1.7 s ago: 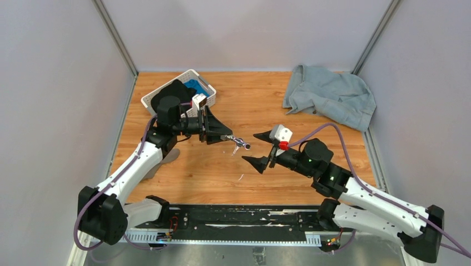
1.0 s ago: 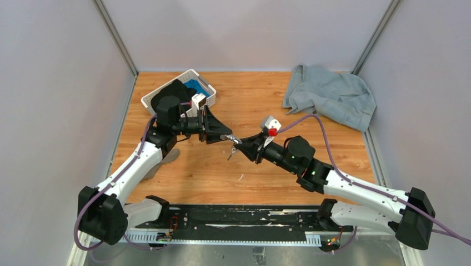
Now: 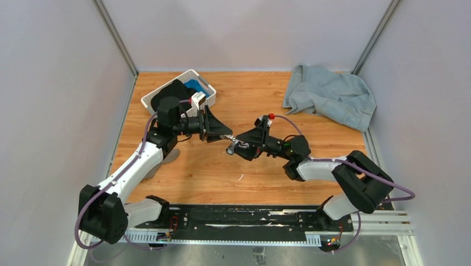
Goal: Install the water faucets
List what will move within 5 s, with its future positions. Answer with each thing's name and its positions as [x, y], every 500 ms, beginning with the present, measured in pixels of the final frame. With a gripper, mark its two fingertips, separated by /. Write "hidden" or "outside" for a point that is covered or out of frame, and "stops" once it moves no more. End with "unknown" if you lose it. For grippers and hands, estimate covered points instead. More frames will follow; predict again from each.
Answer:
robot's right gripper: [236, 136]/[229, 147] [255, 140]/[253, 148] [259, 163]/[270, 143] [244, 155]/[253, 136] [235, 148]/[238, 139] [236, 141]/[238, 140] [240, 133]/[243, 134] [257, 141]/[267, 128] [237, 148]/[247, 134] [234, 140]/[238, 137] [239, 138]/[241, 139]

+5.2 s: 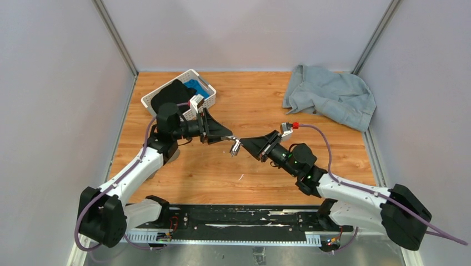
chrome faucet: [236, 145] [237, 144] [237, 144] [237, 143] [236, 143] [236, 142] [234, 142] [236, 142] [239, 137] stops
robot's right gripper: [241, 139]/[241, 141] [250, 136]/[252, 141] [259, 153]/[267, 136] [245, 158]/[246, 146] [239, 152]/[235, 145] [232, 146]/[230, 144] [229, 145]/[228, 141] [229, 150]/[234, 141] [234, 136]/[240, 132] [238, 131]/[244, 131] [240, 133]/[246, 133]

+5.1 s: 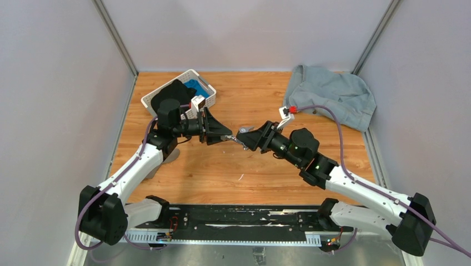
chrome faucet: [242, 137] [239, 137] [238, 141] [238, 143] [238, 142] [236, 142] [233, 145] [233, 150] [234, 147] [235, 145] [235, 143]
robot's right gripper: [238, 135]/[244, 135] [237, 137]/[239, 138] [237, 133]/[236, 142] [258, 141]/[265, 134] [236, 148]/[245, 135] [232, 141]/[236, 135] [231, 141]/[234, 139] [233, 143]/[232, 145] [241, 133]/[236, 145] [260, 131]/[270, 125] [247, 161]/[256, 139]

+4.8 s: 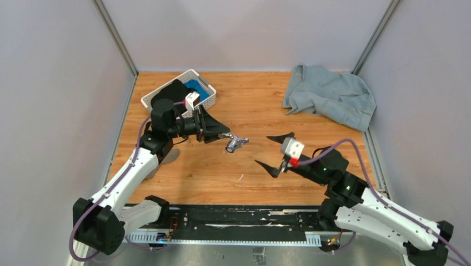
robot's right gripper: [255, 158]/[266, 136] [238, 150]/[247, 132] [234, 143]/[237, 137] [234, 142]/[235, 140] [230, 142]/[238, 131] [227, 141]/[230, 136] [227, 141]/[231, 137] [229, 147]/[243, 130] [223, 149]/[232, 137] [221, 142]/[225, 137] [224, 139]/[229, 135]

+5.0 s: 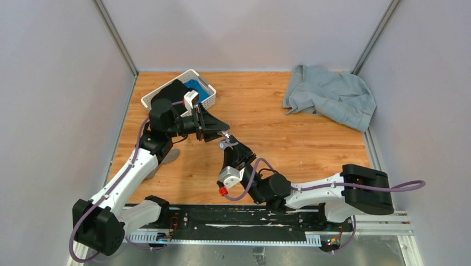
chrome faucet: [227, 142] [233, 139] [240, 135] [252, 130] [272, 123] [289, 122] [302, 125] [302, 127] [298, 119] stops
metal pipe fitting: [222, 132] [222, 132] [226, 128] [237, 124] [258, 118] [279, 119] [295, 125] [297, 131] [299, 129] [298, 126] [297, 125]
robot's left gripper: [228, 132]/[229, 126] [228, 134]/[229, 127] [228, 134]/[229, 127] [228, 133]/[229, 127] [227, 133]/[229, 121] [212, 132]/[222, 124] [198, 132]/[212, 125] [198, 135]/[213, 128] [197, 136]/[212, 129] [197, 135]/[212, 128] [193, 135]/[210, 130]
robot's right gripper: [224, 139]/[229, 135] [226, 140]/[232, 135] [231, 136]/[237, 133] [236, 135]/[240, 133] [250, 130]/[255, 128] [294, 125]/[299, 125] [299, 129]/[303, 130] [301, 130]/[305, 130] [294, 119]/[312, 121] [305, 105]/[327, 107] [311, 125]/[334, 130]

